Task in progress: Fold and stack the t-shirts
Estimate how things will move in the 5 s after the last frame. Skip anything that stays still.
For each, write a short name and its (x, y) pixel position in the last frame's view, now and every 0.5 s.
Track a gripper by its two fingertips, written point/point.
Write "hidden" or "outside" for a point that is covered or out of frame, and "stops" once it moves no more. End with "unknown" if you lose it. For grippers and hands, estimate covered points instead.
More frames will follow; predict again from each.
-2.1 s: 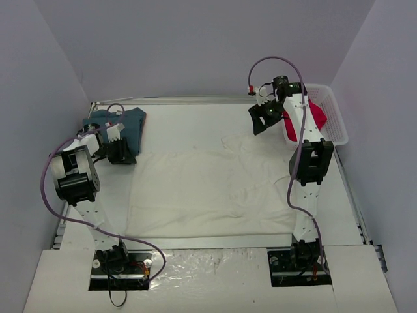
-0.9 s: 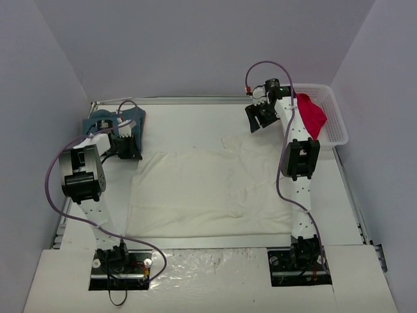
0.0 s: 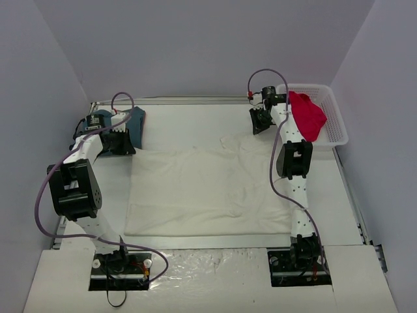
white t-shirt: (214, 188) (214, 188) (215, 186) (214, 191) (214, 201) (214, 204) stops
robot's left gripper: (135, 152)/(135, 152) (135, 153)/(135, 153) (135, 151)/(135, 151) (135, 162)/(135, 162) (131, 172)/(131, 172) (131, 181)/(131, 181) (130, 185)/(130, 185) (130, 189)/(132, 193) (127, 181)/(129, 188) (126, 175)/(131, 180) (127, 178)/(131, 183)
robot's right gripper: (255, 133)/(255, 133) (256, 133)/(256, 133) (266, 122)/(266, 122) (272, 142)/(272, 142) (273, 165)/(273, 165) (283, 170)/(283, 170) (284, 178)/(284, 178) (283, 190)/(287, 187) (278, 185)/(283, 181) (257, 181)/(260, 178) (254, 183)/(257, 181)

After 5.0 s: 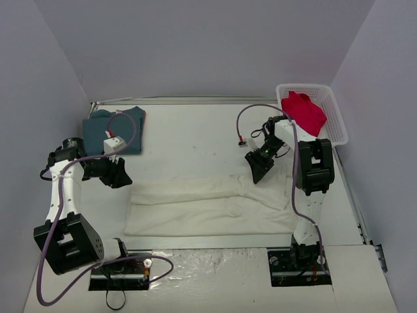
robot's left gripper: (127, 178)/(131, 183) (127, 179)/(132, 184) (127, 178)/(132, 183) (127, 180)/(132, 184) (127, 180)/(132, 185) (127, 180)/(132, 185) (127, 180)/(132, 185) (127, 180)/(132, 185) (127, 180)/(132, 185) (140, 191)/(140, 191) (144, 195)/(144, 195)
robot's right gripper: (254, 183)/(257, 181) (254, 183)/(254, 183) (247, 186)/(247, 186) (252, 200)/(252, 200) (247, 214)/(248, 210) (242, 198)/(244, 195) (247, 197)/(247, 197) (256, 200)/(256, 200) (263, 188)/(265, 186) (269, 189)/(269, 189) (270, 190)/(271, 189)

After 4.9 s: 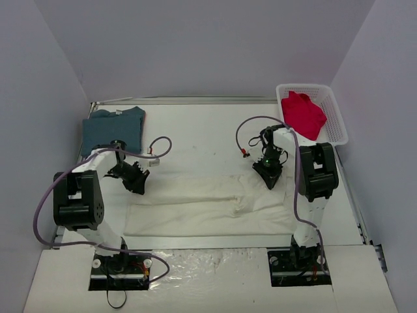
white t-shirt: (216, 205) (214, 197) (210, 182) (207, 175) (207, 177) (207, 177) (208, 178) (208, 178) (207, 179) (207, 181) (207, 183)
robot's left gripper: (144, 194)/(144, 194) (144, 195)/(144, 195) (138, 178)/(138, 178) (134, 176)/(134, 176) (135, 178)/(135, 178) (137, 179)/(137, 179) stops
robot's right gripper: (270, 189)/(271, 189) (269, 185)/(269, 185) (255, 151)/(256, 151) (252, 152)/(253, 152) (252, 163)/(253, 162) (255, 174)/(256, 173) (258, 173)/(261, 171) (250, 159)/(253, 157) (250, 162)/(250, 162) (253, 163)/(253, 163) (258, 185)/(261, 181)

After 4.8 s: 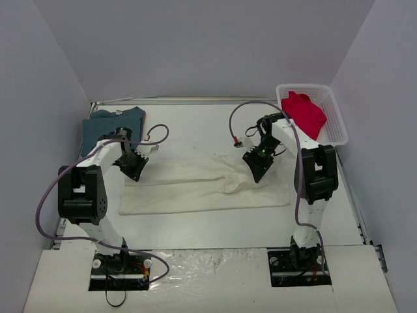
white t-shirt: (207, 183) (207, 183) (207, 181) (199, 167) (205, 173) (213, 177) (216, 179) stops
robot's left gripper: (138, 181)/(138, 181) (138, 181)/(138, 181) (142, 186)/(142, 186) (149, 189)/(149, 189) (179, 210)/(179, 210) (209, 224)/(209, 224) (218, 220)/(218, 220) (215, 198)/(215, 198) (163, 171)/(163, 171) (157, 164)/(157, 164) (155, 166)/(155, 166)
robot's right gripper: (256, 182)/(258, 179) (257, 182)/(260, 178) (259, 178)/(259, 178) (248, 145)/(248, 145) (232, 126)/(232, 125) (212, 130)/(212, 130) (211, 130)/(211, 130) (220, 110)/(222, 107) (224, 160)/(224, 160) (215, 199)/(215, 199) (208, 211)/(208, 211)

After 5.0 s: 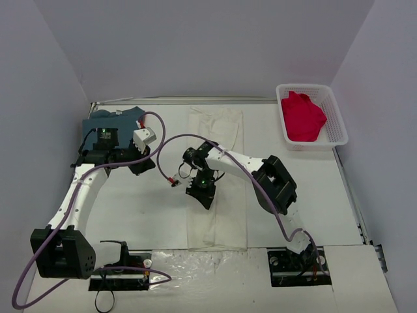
white t-shirt: (216, 179) (216, 179) (216, 179) (216, 177) (215, 166) (214, 155) (214, 149) stops
robot's left gripper: (155, 166)/(155, 166) (155, 167)/(155, 167) (154, 166)/(154, 166) (154, 166)/(154, 166) (154, 168)/(154, 168) (154, 170)/(154, 170) (146, 164)/(152, 172) (136, 166)/(146, 173) (127, 170)/(139, 176) (131, 175)/(142, 181) (134, 178)/(144, 184)
robot's right gripper: (207, 210)/(207, 210) (219, 221)/(219, 221) (224, 215)/(224, 215) (223, 192)/(223, 192) (219, 177)/(219, 177) (219, 156)/(219, 156) (233, 163)/(240, 153) (247, 174)/(260, 160) (254, 165)/(269, 154) (253, 168)/(268, 157) (255, 170)/(269, 159)

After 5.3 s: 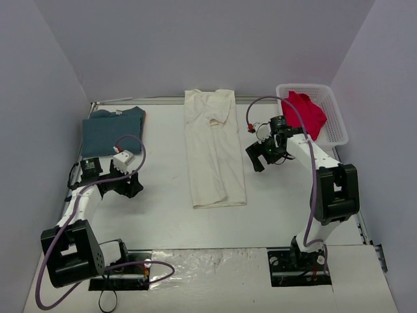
robot's left gripper: (131, 181)/(143, 188) (132, 184)/(143, 191) (132, 182)/(144, 190) (144, 155)/(158, 170) (140, 158)/(156, 172) (156, 165)/(168, 184) (181, 191)/(182, 213) (196, 195)/(195, 215) (199, 196)/(199, 204) (197, 203)/(197, 203) (193, 199)/(193, 199)
robot's right gripper: (256, 170)/(271, 159) (256, 170)/(271, 159) (254, 171)/(269, 160) (241, 164)/(257, 151) (237, 165)/(253, 154) (236, 179)/(250, 162) (257, 175)/(274, 163) (267, 172)/(285, 163) (268, 172)/(286, 164) (268, 177)/(285, 168) (259, 177)/(272, 163)

